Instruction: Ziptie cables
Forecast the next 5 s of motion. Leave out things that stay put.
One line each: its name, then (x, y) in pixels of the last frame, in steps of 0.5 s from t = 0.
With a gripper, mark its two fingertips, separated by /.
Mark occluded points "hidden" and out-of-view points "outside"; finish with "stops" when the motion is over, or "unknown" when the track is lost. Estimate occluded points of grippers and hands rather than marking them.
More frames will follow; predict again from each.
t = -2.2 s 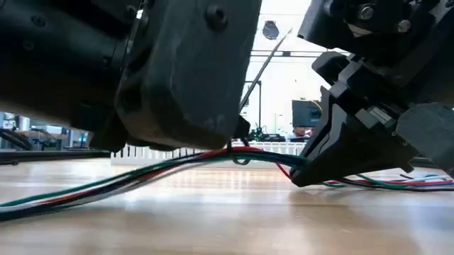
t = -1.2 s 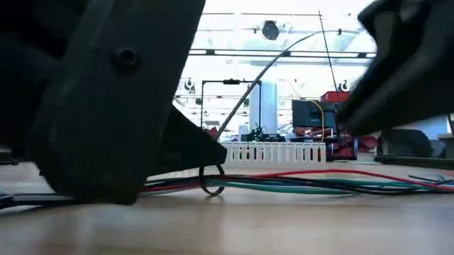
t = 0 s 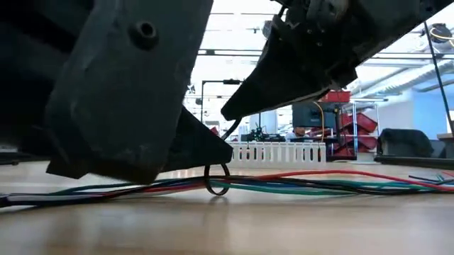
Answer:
multicolored cable bundle: (227, 182) (227, 180) (227, 191) (228, 193) (231, 188) (227, 188) (227, 188) (227, 190) (227, 184) (222, 186) (219, 187)
black zip tie: (240, 115) (262, 97) (275, 102) (270, 121) (240, 168) (240, 169) (240, 169) (238, 173) (220, 174) (199, 165) (189, 158)
left gripper: (231, 156)/(229, 149) (237, 165)/(236, 158) (238, 179)/(239, 172) (245, 179)/(241, 165) (264, 166)/(245, 138) (236, 53)/(273, 25) (275, 133)/(270, 119) (230, 176)/(230, 167) (180, 178)/(183, 171) (176, 178)/(169, 169) (163, 144)/(162, 137)
right gripper: (228, 119)/(223, 112) (250, 102)/(245, 96) (266, 95)/(262, 90) (272, 91)/(269, 86) outside (411, 161)/(402, 149) (406, 176)/(392, 159) (404, 179)/(390, 161) (404, 176)/(391, 161) (403, 173)/(391, 160) (380, 142)/(370, 130)

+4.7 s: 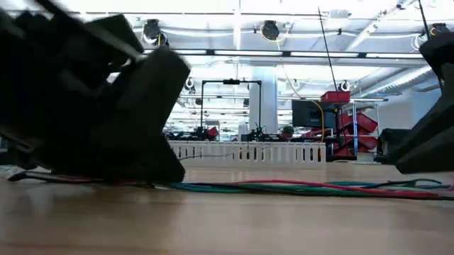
black zip tie: hidden hidden hidden hidden hidden hidden hidden hidden hidden (29, 167) (47, 171)
left gripper: (180, 178)/(167, 169) (151, 120)/(158, 116) (117, 76)/(137, 76) (55, 100)/(62, 100) (23, 120)/(28, 119) outside outside outside outside (19, 157)/(26, 157) (67, 158)/(75, 159)
right gripper: (403, 171)/(391, 159) (364, 123)/(356, 110) (330, 99)/(325, 87) (297, 176)/(289, 167) (242, 146)/(237, 139) (219, 131)/(215, 127) (222, 136)/(218, 131) (225, 140)/(220, 135) (225, 140)/(220, 135) (226, 139)/(221, 134) (228, 136)/(224, 131)

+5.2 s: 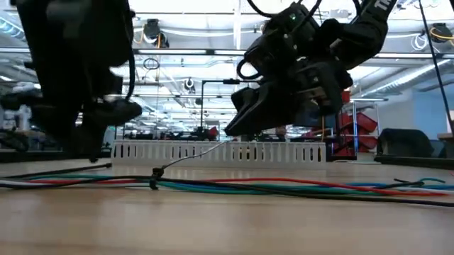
black zip tie: (54, 172) (60, 172) (61, 171) (61, 171) (65, 137) (96, 81) (125, 96) (144, 134) (149, 132) (150, 137) (152, 137)
left gripper: (87, 158)/(94, 160) (85, 156)/(104, 157) (104, 160)/(123, 159) (103, 168)/(108, 167) (124, 131)/(128, 130) (179, 58)/(183, 55) (198, 54)/(202, 51) (200, 70)/(204, 67) (214, 48)/(217, 44) (238, 26)/(240, 21) (239, 29)/(242, 24)
right gripper: (229, 135)/(225, 130) (235, 139)/(230, 133) (236, 140)/(231, 134) (236, 140)/(231, 134) (225, 120)/(221, 116) (259, 49)/(255, 42) (280, 38)/(276, 31) (280, 47)/(275, 38) (262, 24)/(254, 11) (253, 29)/(243, 15) (242, 33)/(235, 16)

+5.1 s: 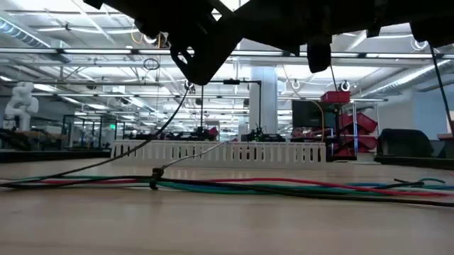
black zip tie: (152, 137) (152, 137) (152, 137) (152, 137) (152, 138) (173, 109) (202, 67) (199, 66) (172, 102) (169, 98) (194, 104)
left gripper: (240, 30)/(242, 25) (239, 28)/(241, 23) (239, 28)/(241, 23) (239, 28)/(241, 23) (238, 29)/(242, 22) (229, 26)/(234, 18) (219, 20)/(223, 13) outside outside outside outside
right gripper: (240, 33)/(233, 16) (237, 33)/(235, 19) (237, 31)/(235, 19) (236, 29)/(234, 19) (236, 27)/(234, 19) (243, 17)/(240, 11) (253, 5)/(249, 0) outside outside outside outside

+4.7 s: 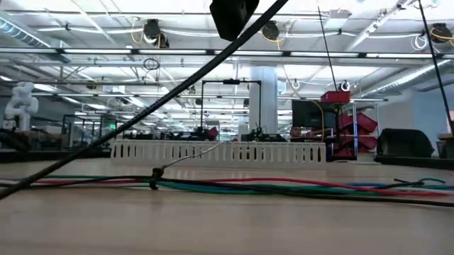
black zip tie: (169, 98) (211, 109) (253, 120) (275, 120) (276, 118) (273, 120) (272, 124) (272, 123) (270, 121) (277, 115) (290, 105)
left gripper: outside outside (301, 48)/(304, 40) (303, 46)/(307, 37) (305, 45)/(309, 35) (304, 47)/(309, 38) (304, 51)/(308, 41) (304, 51)/(308, 41) (301, 54)/(305, 44) (267, 75)/(272, 68) (215, 108)/(220, 103)
right gripper: outside outside outside (345, 31)/(343, 17) (334, 29)/(332, 14) (315, 25)/(313, 8) (311, 27)/(309, 12) (315, 32)/(314, 15) (308, 37)/(306, 23) (301, 46)/(298, 35) (306, 54)/(301, 47)

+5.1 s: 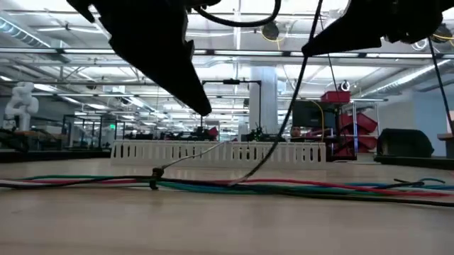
multicolored cable bundle: (216, 186) (216, 186) (216, 185) (217, 180) (221, 169) (226, 177) (228, 181) (228, 181) (228, 181) (228, 185) (228, 186)
black zip tie: (190, 158) (190, 158) (188, 157) (179, 150) (177, 140) (191, 152) (200, 159) (200, 159) (200, 159) (206, 160) (195, 166)
black zip tie: (292, 103) (309, 98) (321, 97) (317, 106) (304, 127) (305, 158) (306, 177) (306, 177) (307, 178) (309, 177) (318, 180)
left gripper: (205, 114)/(209, 110) (194, 162)/(203, 152) (188, 190)/(197, 181) (186, 185)/(193, 181) (199, 157)/(206, 153) (263, 94)/(276, 89) (304, 64)/(316, 57) (310, 74)/(316, 67) (309, 80)/(314, 74) (304, 89)/(309, 83) (326, 97)/(333, 89)
right gripper: (306, 56)/(302, 49) (318, 59)/(314, 52) (326, 63)/(322, 57) (319, 79)/(314, 73) (305, 77)/(300, 72) (301, 110)/(296, 103) (297, 126)/(293, 119) (297, 122)/(293, 115) (298, 120)/(293, 113) (322, 97)/(315, 91) outside

